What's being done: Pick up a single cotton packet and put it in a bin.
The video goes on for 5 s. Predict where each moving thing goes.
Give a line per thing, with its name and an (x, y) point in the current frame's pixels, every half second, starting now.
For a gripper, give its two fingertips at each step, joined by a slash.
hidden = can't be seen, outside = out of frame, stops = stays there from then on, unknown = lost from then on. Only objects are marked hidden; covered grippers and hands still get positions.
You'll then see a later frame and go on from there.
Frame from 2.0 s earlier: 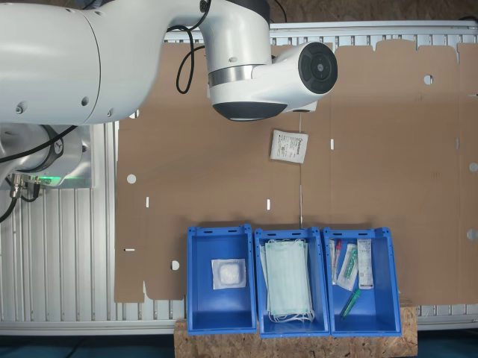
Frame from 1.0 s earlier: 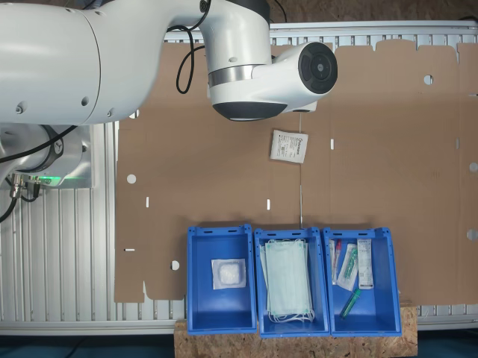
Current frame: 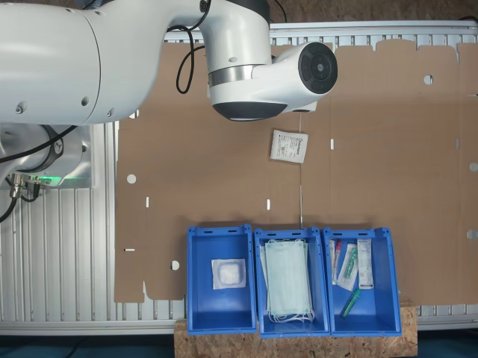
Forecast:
gripper: (259, 106)/(225, 102) (259, 106)/(225, 102) (259, 106)/(225, 102) (259, 106)/(225, 102) (259, 106)/(225, 102) (271, 106)/(236, 104) (288, 112)/(252, 114) (294, 123)/(260, 127) (303, 134)/(270, 140) (310, 141)/(278, 147) (304, 148)/(273, 153)

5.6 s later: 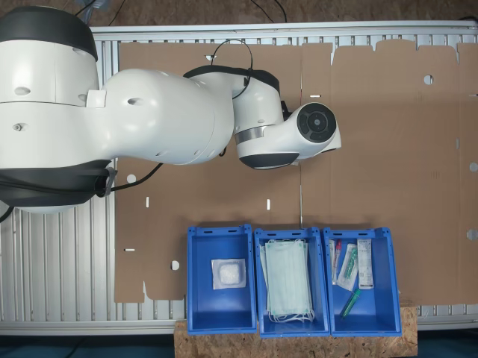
gripper: (301, 152)/(270, 158) (301, 152)/(270, 158) (301, 152)/(271, 158) (301, 152)/(271, 158) (301, 152)/(271, 158) (301, 152)/(271, 158) (298, 152)/(275, 157) (289, 154)/(285, 155) stops

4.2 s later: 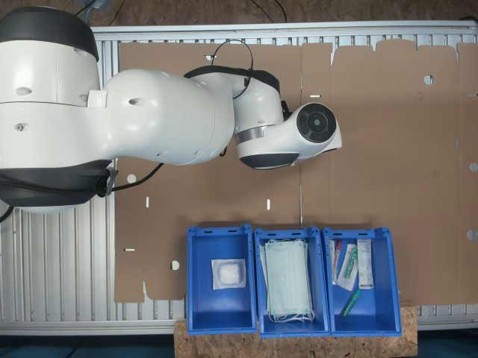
white printed cotton packet: (288, 147) (288, 147) hidden hidden (271, 147) (261, 186) (255, 221) hidden hidden hidden hidden
gripper: (289, 154)/(285, 155) (289, 154)/(285, 155) (293, 150)/(288, 151) (288, 145)/(284, 146) (268, 154)/(263, 156) (256, 195)/(251, 197) (247, 243)/(242, 245) (232, 273)/(227, 275) (227, 275)/(222, 277) (228, 271)/(223, 272) (228, 269)/(223, 270)

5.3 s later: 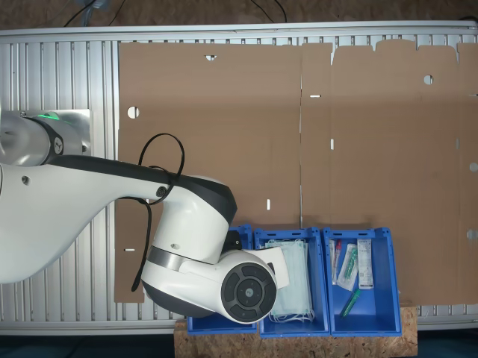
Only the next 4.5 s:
gripper: (228, 269)/(223, 270) (228, 269)/(223, 270) (228, 269)/(223, 270) (228, 269)/(223, 270) (240, 265)/(212, 274) (244, 264)/(207, 275) stops

